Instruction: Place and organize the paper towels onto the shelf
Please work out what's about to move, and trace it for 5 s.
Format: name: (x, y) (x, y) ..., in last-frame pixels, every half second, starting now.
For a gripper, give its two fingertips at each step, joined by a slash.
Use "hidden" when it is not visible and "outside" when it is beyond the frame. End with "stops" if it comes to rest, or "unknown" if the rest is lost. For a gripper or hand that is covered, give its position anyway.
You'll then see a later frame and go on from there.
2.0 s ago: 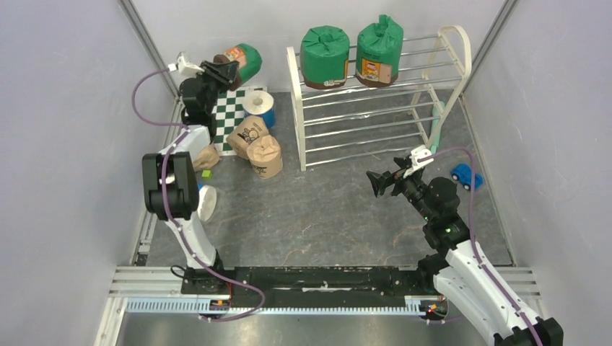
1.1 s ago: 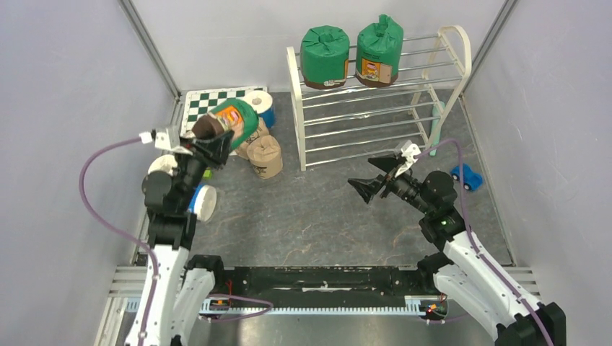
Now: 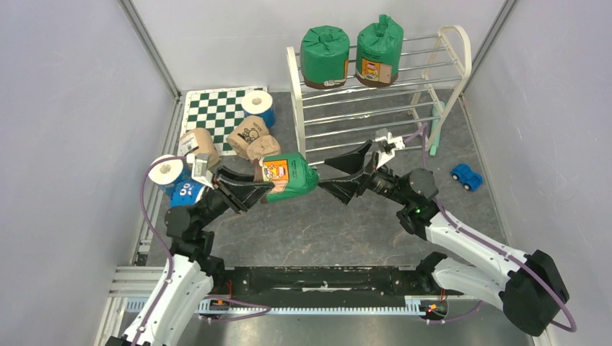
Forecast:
green wrapped paper roll: (286, 177) (290, 173) (296, 174) (304, 174) (313, 176) (326, 186) (336, 199) stops
robot's left gripper: (271, 176)/(272, 181) (275, 172)/(277, 176) (281, 173)/(282, 178) (292, 175)/(293, 179) (294, 175)/(303, 189) (263, 167)/(285, 181) (270, 184)/(288, 205) (262, 180)/(283, 199) (262, 180)/(283, 199) (282, 178)/(303, 191) (309, 183)/(330, 191)
robot's right gripper: (318, 181)/(325, 160) (316, 188)/(320, 165) (309, 189)/(315, 168) (306, 187)/(311, 170) (309, 184)/(310, 181) (328, 196)/(330, 191) (340, 209)/(340, 203) (340, 210)/(340, 199) (337, 206)/(337, 185) (353, 192)/(374, 169) (348, 215)/(369, 195)

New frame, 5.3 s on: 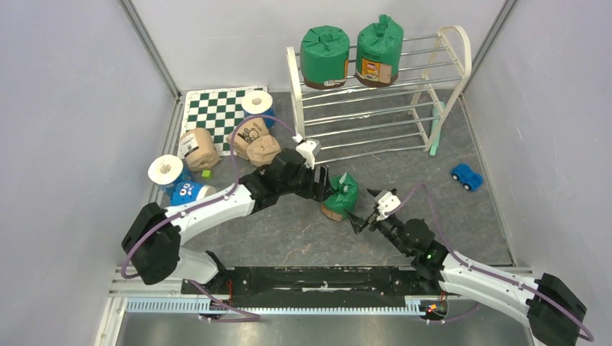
green wrapped paper roll: (338, 199) (338, 195) (337, 192) (336, 188) (334, 189) (332, 190) (330, 190) (328, 189) (331, 187) (341, 173) (369, 139)
robot's left gripper: (315, 184)/(334, 191) (322, 185)/(341, 192) (332, 189)/(340, 191) (324, 178)/(330, 180) (321, 179)/(327, 182) (321, 181)/(327, 184) (322, 183)/(328, 185) (319, 181)/(325, 184) (313, 172)/(327, 179) (275, 150)/(298, 157) (241, 154)/(268, 159)
robot's right gripper: (344, 210)/(365, 190) (342, 203)/(364, 183) (345, 217)/(365, 196) (338, 214)/(357, 191) (335, 208)/(353, 183) (329, 211)/(346, 184) (327, 211)/(343, 183) (328, 204)/(338, 186) (329, 202)/(340, 184) (338, 195)/(351, 178) (365, 152)/(386, 140)

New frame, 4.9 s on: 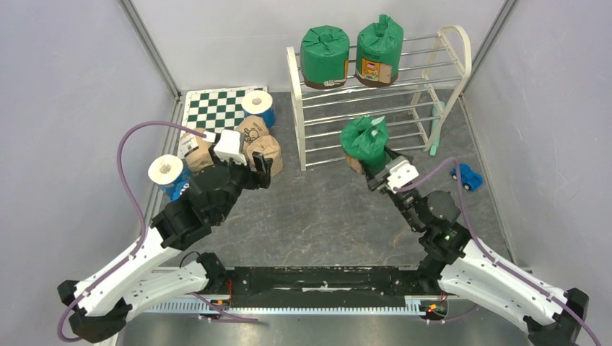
green wrapped paper roll: (364, 144) (411, 94) (452, 47) (435, 40) (432, 47) (434, 50) stops
robot's left gripper: (244, 154)/(271, 158) (226, 158)/(255, 161) (219, 158)/(248, 160) (214, 160)/(243, 160) (215, 161)/(243, 161) (216, 161)/(244, 162) (216, 161)/(244, 162) (216, 161)/(244, 162) (228, 162)/(255, 162) (238, 154)/(261, 151) (247, 153)/(265, 150)
robot's right gripper: (361, 158)/(380, 145) (407, 114)/(433, 108) (440, 59)/(468, 56) (426, 45)/(451, 39) (425, 53)/(449, 48) (422, 62)/(450, 56) (424, 65)/(462, 58) (433, 81)/(475, 73) (382, 149)/(410, 136) (349, 192)/(368, 172) (349, 195)/(367, 173)

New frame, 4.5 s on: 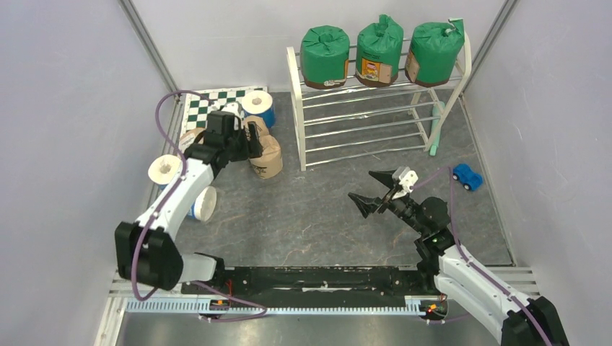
brown wrapped paper roll: (265, 157) (265, 157) (263, 165) (273, 192) (289, 212) (299, 215) (300, 214) (302, 211) (304, 208) (316, 201) (325, 196)
robot's left gripper: (239, 152)/(262, 149) (247, 152)/(265, 150) (251, 158)/(257, 158) (260, 187)/(265, 189) (278, 207)/(283, 210) (289, 209)/(294, 211) (290, 209)/(295, 211) (293, 205)/(298, 207) (292, 200)/(306, 205) (279, 184)/(307, 191) (277, 182)/(294, 182)
robot's right gripper: (349, 193)/(368, 172) (348, 195)/(367, 173) (348, 196)/(365, 174) (337, 206)/(351, 182) (309, 216)/(322, 192) (306, 210)/(324, 195) (305, 211)/(320, 199) (303, 213)/(318, 201) (308, 206)/(318, 201) (330, 205)/(331, 205) (339, 193)/(339, 192)

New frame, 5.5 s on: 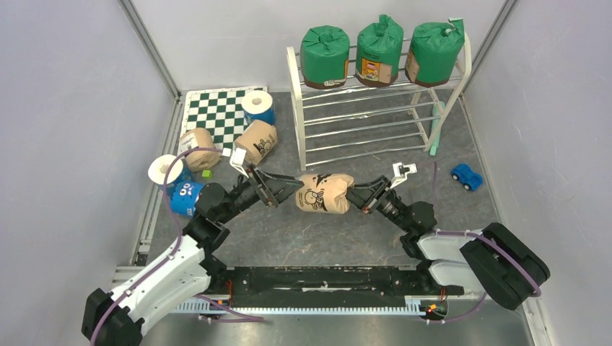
brown wrapped paper roll: (324, 193) (325, 184) (327, 177) (328, 175) (330, 175) (330, 175) (326, 176) (320, 174) (317, 177) (317, 188) (317, 195)
robot's left gripper: (294, 177)/(302, 182) (302, 183)/(308, 186) (304, 175)/(305, 176) (300, 174)/(300, 179) (302, 172)/(304, 178) (306, 176)/(307, 181) (307, 176)/(307, 181) (310, 181)/(310, 182) (296, 173)/(298, 175) (304, 191)/(307, 194) (312, 195)/(314, 199)
robot's right gripper: (338, 188)/(339, 187) (338, 177)/(338, 176) (340, 173)/(340, 171) (343, 170)/(343, 168) (343, 170)/(344, 168) (344, 169)/(344, 168) (340, 170)/(340, 169) (338, 174)/(338, 170) (346, 181)/(361, 161) (326, 200)/(338, 169) (314, 206)/(323, 173)

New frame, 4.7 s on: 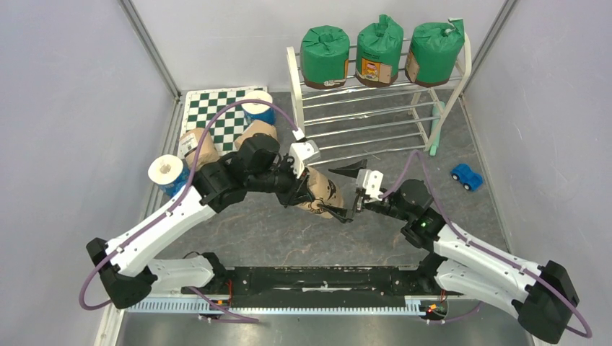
brown wrapped paper roll: (318, 193) (316, 196) (316, 201) (325, 198) (360, 167) (389, 138) (409, 117) (419, 108) (420, 102) (419, 97) (419, 97)
robot's left gripper: (311, 194)/(314, 198) (312, 197)/(314, 201) (311, 200)/(313, 206) (305, 181)/(314, 201) (235, 158)/(265, 169) (208, 164)/(241, 165) stops
robot's right gripper: (318, 203)/(328, 170) (311, 207)/(319, 175) (310, 207)/(315, 182) (322, 208)/(332, 186) (357, 172)/(376, 158) (381, 140)/(405, 131) (403, 118)/(428, 111) (410, 112)/(435, 106) (412, 101)/(437, 94) (413, 93)/(436, 87) (412, 95)/(434, 88)

